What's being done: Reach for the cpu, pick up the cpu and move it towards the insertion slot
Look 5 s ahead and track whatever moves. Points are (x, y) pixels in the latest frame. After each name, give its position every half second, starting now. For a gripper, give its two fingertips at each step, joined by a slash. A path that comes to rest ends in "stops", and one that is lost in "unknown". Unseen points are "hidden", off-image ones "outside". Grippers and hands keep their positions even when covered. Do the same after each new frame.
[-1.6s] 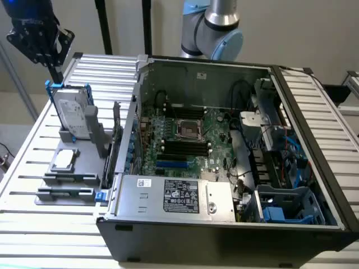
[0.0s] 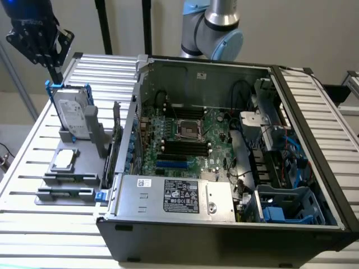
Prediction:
black two-finger gripper: (57, 83)/(60, 83) (52, 89)/(55, 88) (47, 94)/(50, 93) (42, 98)/(45, 98) (37, 100)/(40, 99) (33, 101)/(36, 100) (28, 101)/(41, 101) (25, 102)/(45, 103) (24, 103)/(50, 105) (26, 108)/(51, 110) (28, 113)/(53, 115)

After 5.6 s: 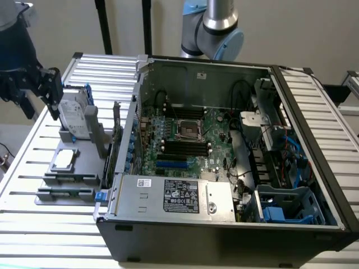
black two-finger gripper: (31, 118)/(56, 119) (33, 122)/(57, 123) (34, 125)/(58, 127) (36, 128)/(60, 130) (38, 132)/(62, 133) (40, 135)/(63, 136) (42, 138)/(64, 139) (43, 141)/(65, 142) (44, 143)/(66, 145) (45, 146)/(67, 147) (47, 149)/(68, 150)

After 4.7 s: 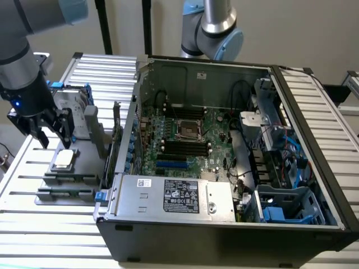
black two-finger gripper: (46, 147)/(67, 149) (47, 149)/(68, 150) (48, 151)/(69, 152) (49, 153)/(69, 154) (49, 154)/(70, 155) (50, 155)/(70, 156) (50, 156)/(71, 157) (51, 157)/(72, 158) (52, 159)/(73, 159) stops

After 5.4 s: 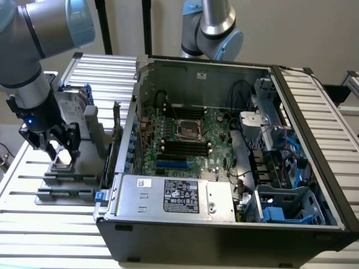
square silver CPU: (64, 159) (64, 159) (64, 159) (64, 159) (64, 159) (64, 159) (64, 159) (64, 158) (64, 158) (62, 154) (59, 148)
black two-finger gripper: (54, 160)/(74, 161) (54, 160)/(74, 161) (54, 160)/(74, 161) (54, 160)/(74, 161) (54, 160)/(74, 161) (54, 160)/(74, 161) (54, 160)/(74, 161) (56, 160)/(74, 161) (57, 160)/(73, 160) (55, 156)/(71, 156) (52, 149)/(68, 150)

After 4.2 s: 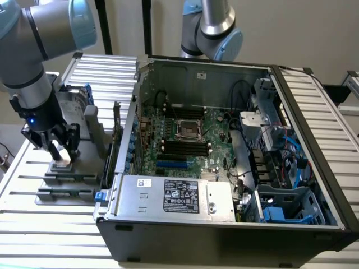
square silver CPU: (64, 158) (61, 151) (57, 145) (54, 138) (53, 131) (54, 124) (57, 115) (63, 107) (70, 99) (78, 93) (86, 88)
black two-finger gripper: (57, 160)/(73, 160) (54, 153)/(70, 154) (51, 146)/(67, 147) (48, 140)/(65, 141) (46, 132)/(64, 134) (48, 125)/(66, 126) (50, 116)/(69, 117) (55, 107)/(75, 109) (61, 99)/(81, 100) (68, 93)/(90, 95) (76, 88)/(98, 90)

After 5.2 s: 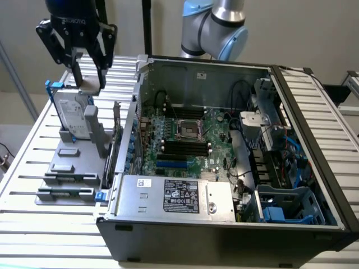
square silver CPU: (90, 86) (100, 84) (111, 82) (121, 80) (132, 80) (142, 80) (153, 80) (161, 78) (169, 76) (176, 74) (183, 71)
black two-finger gripper: (80, 86)/(102, 88) (90, 84)/(112, 86) (100, 83)/(123, 85) (111, 82)/(133, 83) (121, 82)/(144, 83) (131, 82)/(154, 84) (142, 82)/(164, 84) (150, 81)/(172, 82) (158, 79)/(180, 80) (166, 76)/(187, 78) (173, 73)/(193, 74)

